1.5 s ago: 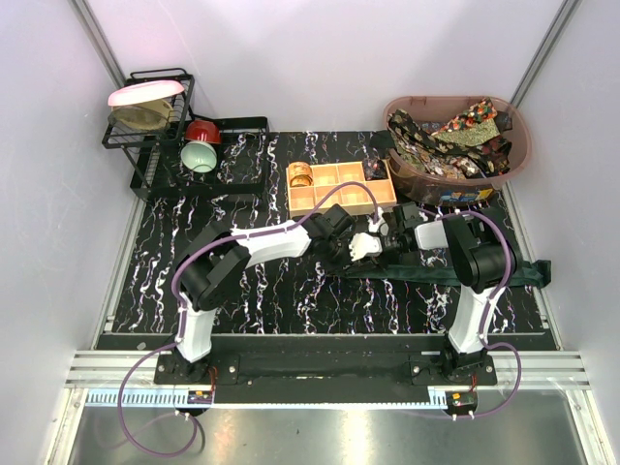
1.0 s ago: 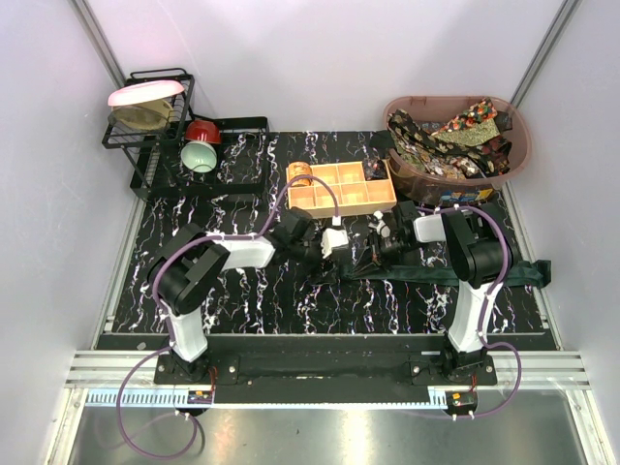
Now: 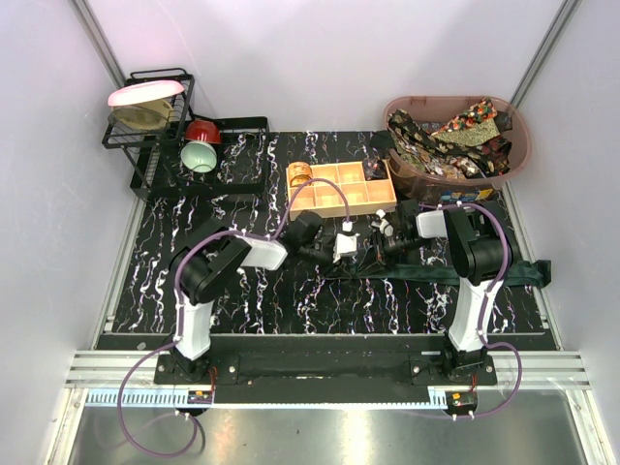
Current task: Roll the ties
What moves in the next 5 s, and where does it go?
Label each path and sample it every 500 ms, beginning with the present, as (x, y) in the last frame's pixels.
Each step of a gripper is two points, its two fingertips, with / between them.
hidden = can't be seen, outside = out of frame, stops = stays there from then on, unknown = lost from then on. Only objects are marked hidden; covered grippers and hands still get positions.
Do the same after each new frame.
left gripper: (352, 276)/(354, 266) (347, 276)/(351, 266) (343, 275)/(348, 266) (336, 280)/(344, 264) (340, 284)/(348, 265) (351, 282)/(355, 268) (353, 280)/(356, 270) (346, 278)/(350, 269) (343, 278)/(347, 268) (335, 286)/(345, 266) (344, 284)/(352, 265)
right gripper: (354, 274)/(357, 267) (353, 274)/(357, 267) (353, 273)/(357, 267) (351, 274)/(355, 268) (351, 274)/(355, 268) (355, 275)/(358, 267) (367, 272)/(365, 258) (368, 270)/(364, 257) (359, 271)/(360, 265) stops

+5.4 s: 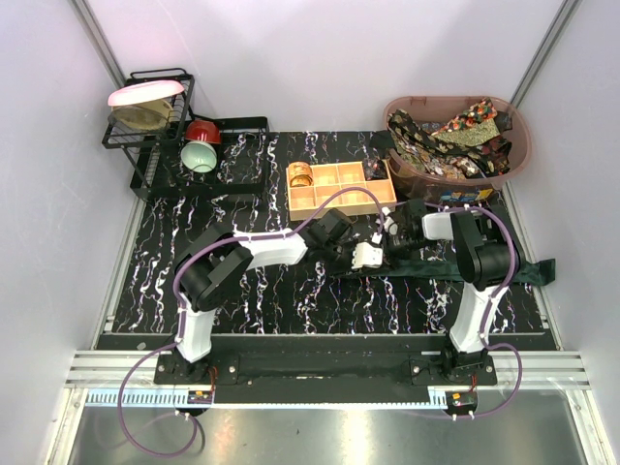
right gripper: (360, 271)/(362, 264) (371, 266)/(367, 256) (373, 264)/(369, 255) (371, 263)/(369, 258) (370, 259)/(369, 255) (363, 267)/(365, 262) (360, 271)/(363, 266) (359, 270)/(362, 266) stops

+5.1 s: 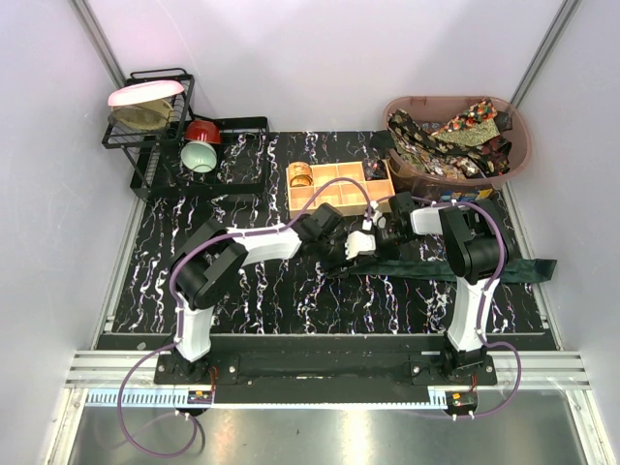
left gripper: (339, 276)/(345, 261) (334, 282)/(343, 262) (347, 278)/(353, 263) (348, 273)/(352, 264) (343, 273)/(348, 264) (340, 280)/(348, 261) (351, 281)/(356, 263) (353, 275)/(356, 264) (353, 272)/(356, 264) (353, 272)/(356, 264) (346, 281)/(352, 264)
right gripper: (355, 268)/(358, 264) (353, 270)/(356, 265) (354, 270)/(357, 264) (367, 267)/(364, 255) (360, 268)/(362, 262) (358, 270)/(361, 265) (361, 270)/(364, 265) (372, 265)/(368, 257) (373, 266)/(367, 256) (367, 268)/(364, 259) (364, 269)/(365, 263)

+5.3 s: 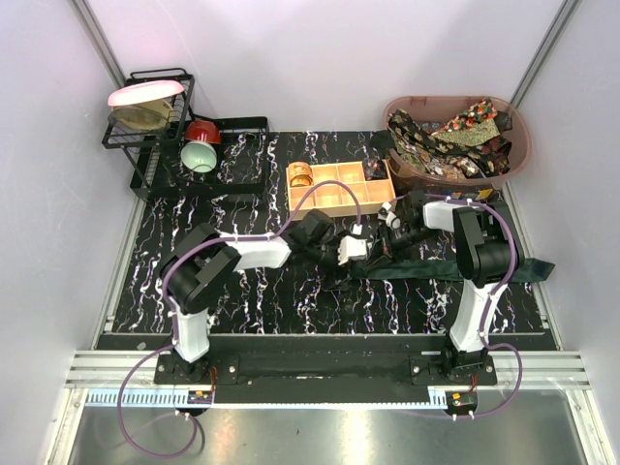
left gripper: (342, 287)/(351, 264) (349, 284)/(356, 264) (355, 281)/(360, 266) (351, 279)/(356, 269) (348, 281)/(353, 268) (346, 282)/(353, 266) (347, 280)/(352, 265) (348, 278)/(352, 266) stops
right gripper: (362, 269)/(365, 264) (365, 269)/(367, 264) (366, 268)/(368, 264) (365, 268)/(367, 263) (364, 267)/(366, 263) (363, 267)/(366, 263) (363, 267)/(366, 263) (364, 267)/(366, 262) (376, 262)/(372, 255) (384, 259)/(376, 251) (376, 262)/(372, 256)

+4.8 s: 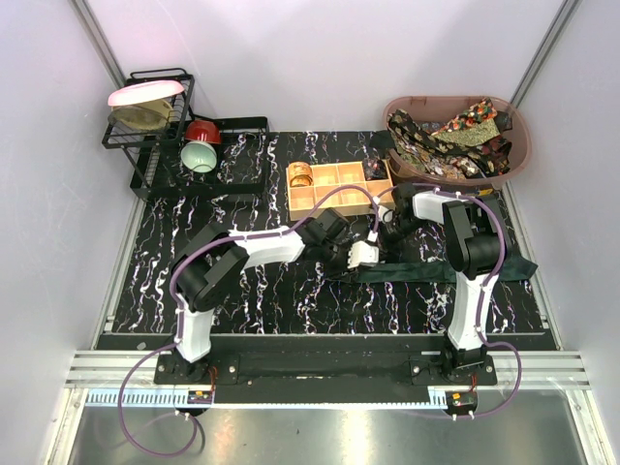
right gripper: (381, 261)/(375, 255) (370, 263)/(369, 257) (369, 262)/(367, 256) (369, 262)/(367, 256) (361, 271)/(363, 266) stops

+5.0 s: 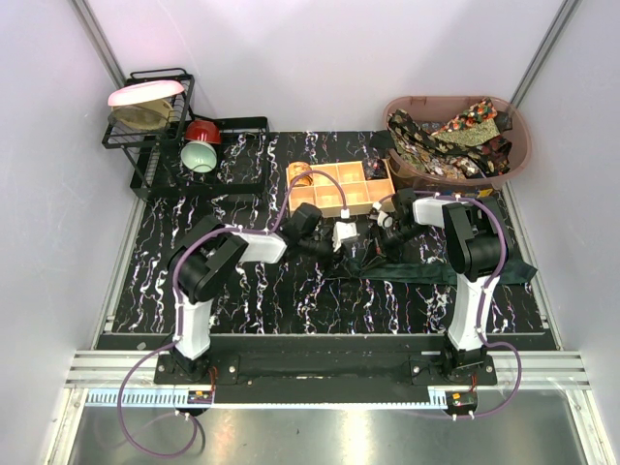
left gripper: (345, 277)/(352, 259) (354, 279)/(359, 263) (349, 272)/(353, 263) (343, 273)/(347, 264) (342, 273)/(347, 263) (330, 267)/(346, 250) (320, 265)/(341, 251) (333, 275)/(345, 257) (344, 278)/(351, 261) stops
right gripper: (358, 270)/(361, 265) (360, 270)/(362, 264) (364, 268)/(361, 258) (373, 261)/(367, 251) (361, 269)/(363, 263) (360, 271)/(362, 266) (356, 271)/(359, 266) (355, 271)/(358, 266) (355, 271)/(357, 266) (357, 271)/(359, 263) (364, 273)/(364, 264)

